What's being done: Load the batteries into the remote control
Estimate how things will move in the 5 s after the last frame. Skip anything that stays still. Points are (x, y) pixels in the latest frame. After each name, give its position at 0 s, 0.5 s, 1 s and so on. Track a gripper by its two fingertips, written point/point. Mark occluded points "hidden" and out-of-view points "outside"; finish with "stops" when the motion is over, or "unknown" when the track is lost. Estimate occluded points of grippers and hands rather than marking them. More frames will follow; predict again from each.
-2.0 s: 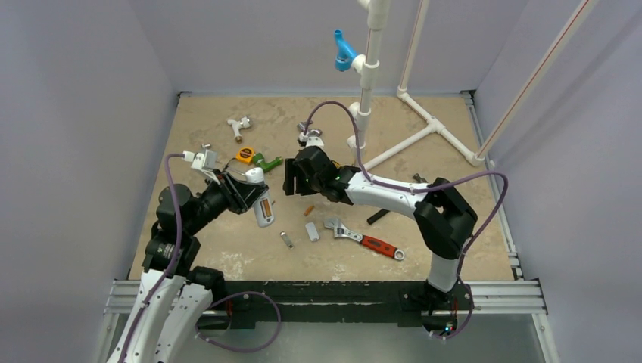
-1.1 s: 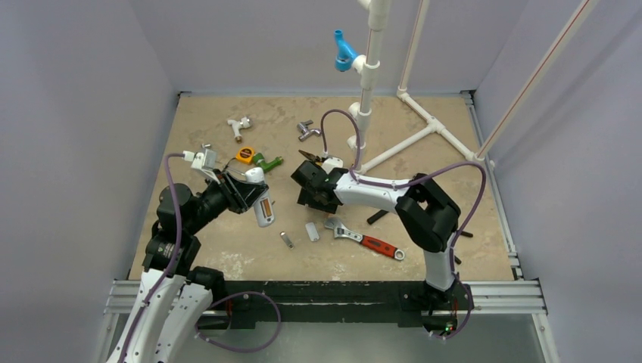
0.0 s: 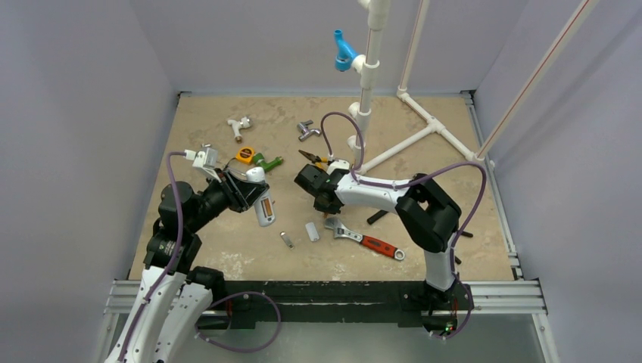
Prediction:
white remote control: (261, 198) (261, 198) (261, 198) (261, 198) (262, 196) (263, 193) (273, 189) (281, 183) stops
orange battery: (326, 214) hidden (308, 208) hidden hidden hidden hidden hidden (289, 188) (288, 191) (289, 194)
orange battery: (267, 209) (267, 209) (267, 209) (267, 208) (268, 206) (270, 203) (281, 198) (289, 193) stops
robot's left gripper: (263, 183)/(267, 183) (263, 183)/(267, 183) (263, 183)/(267, 183) (264, 182)/(267, 183) (264, 182)/(267, 182) (265, 179)/(269, 180) (274, 178)/(276, 178) (281, 169)/(282, 170) stops
robot's right gripper: (326, 206)/(330, 207) (314, 203)/(315, 203) (301, 203)/(312, 201) (304, 205)/(312, 203) (309, 206)/(311, 206) (323, 207)/(324, 206) (317, 183)/(319, 182) (297, 189)/(298, 188) (290, 190)/(291, 189) (288, 195)/(289, 194) (287, 195)/(289, 194)

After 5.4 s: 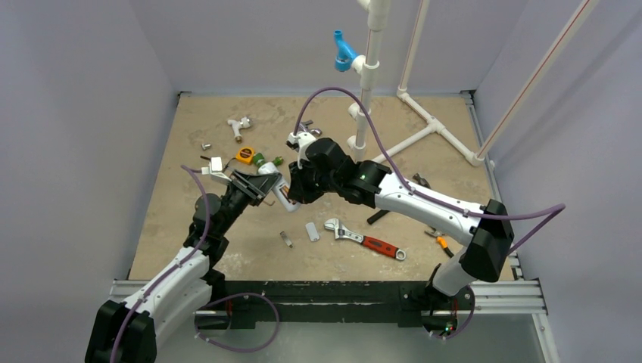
white remote control: (280, 188) (280, 188) (280, 189) (279, 189) (279, 189) (280, 189) (284, 191) (289, 194) stops
orange battery: (286, 196) (286, 196) (286, 196) hidden hidden hidden (289, 200) (294, 203) stops
robot's left gripper: (278, 175)/(279, 173) (278, 176)/(279, 174) (277, 176)/(279, 174) (277, 176)/(278, 174) (277, 176)/(278, 174) (277, 177)/(279, 175) (282, 179)/(283, 177) (290, 183)/(292, 181) stops
robot's right gripper: (289, 195)/(291, 194) (286, 195)/(288, 194) (287, 196)/(289, 195) (283, 199)/(289, 195) (282, 199)/(290, 195) (282, 192)/(290, 188) (299, 186)/(303, 183) (310, 206)/(312, 199) (305, 211)/(305, 206) (302, 217)/(302, 212) (302, 217)/(302, 213)

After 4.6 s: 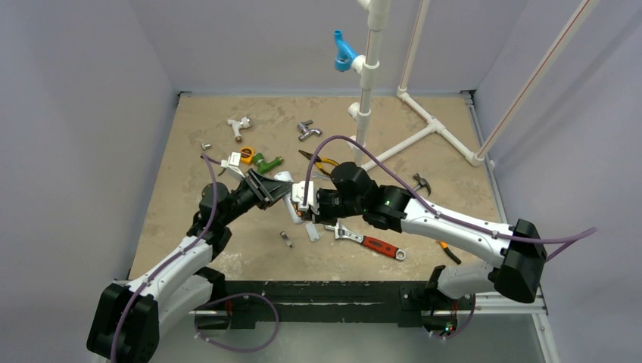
robot's right gripper: (302, 217)/(302, 213) (302, 216)/(302, 212) (301, 209)/(302, 205) (302, 206)/(302, 201) (301, 209)/(301, 203) (301, 216)/(301, 210) (300, 213)/(300, 209) (298, 211)/(298, 207) (295, 210)/(295, 206) stops

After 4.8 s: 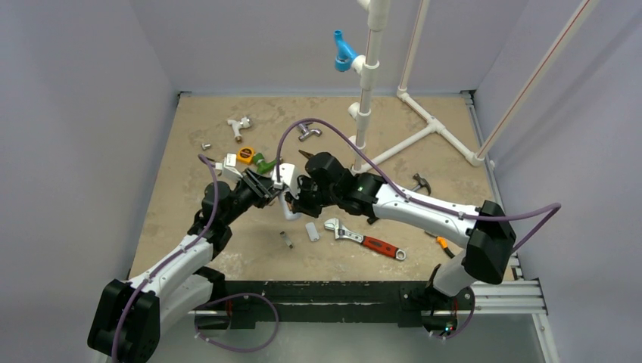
robot's right gripper: (292, 208)/(293, 206) (285, 201)/(285, 199) (291, 201)/(291, 199) (312, 185)/(322, 175) (296, 193)/(306, 183) (294, 200)/(301, 194) (295, 200)/(299, 196) (296, 200)/(302, 194) (298, 197)/(300, 195) (300, 197)/(306, 191) (312, 215)/(324, 209)

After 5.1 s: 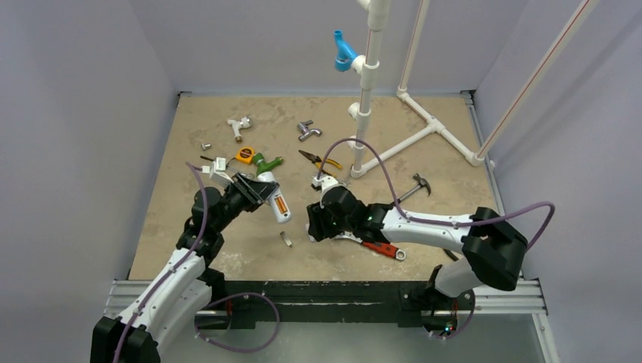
robot's left gripper: (274, 185)/(276, 183) (273, 188)/(276, 186) (274, 188)/(277, 186) (275, 187)/(277, 185) (282, 183)/(284, 182) (287, 180)/(288, 179) (286, 179)/(287, 178) (286, 179)/(287, 178) (286, 179)/(287, 178) (283, 182)/(285, 181) (261, 185)/(265, 182)
robot's right gripper: (310, 230)/(322, 224) (307, 236)/(321, 229) (310, 238)/(318, 233) (312, 231)/(318, 227) (306, 206)/(312, 202) (296, 206)/(302, 202) (295, 207)/(300, 204) (298, 204)/(300, 203) (304, 200)/(305, 200) (319, 198)/(320, 197) (321, 219)/(322, 218)

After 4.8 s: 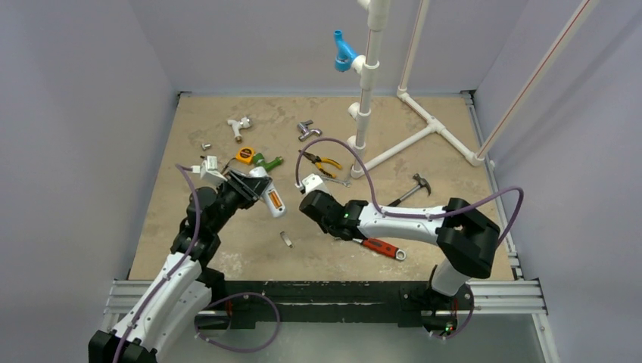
robot's left gripper: (266, 180)/(269, 178) (259, 190)/(262, 188) (259, 190)/(262, 188) (259, 190)/(262, 188) (258, 190)/(261, 187) (258, 190)/(261, 187) (258, 190)/(261, 187) (259, 191)/(262, 188) (262, 187)/(265, 185) stops
robot's right gripper: (326, 216)/(327, 215) (314, 226)/(315, 225) (311, 231)/(313, 229) (302, 241)/(313, 227) (308, 234)/(317, 216) (310, 239)/(317, 223) (309, 232)/(314, 223) (310, 231)/(313, 225) (310, 226)/(312, 222) (311, 237)/(317, 225) (310, 234)/(314, 225)

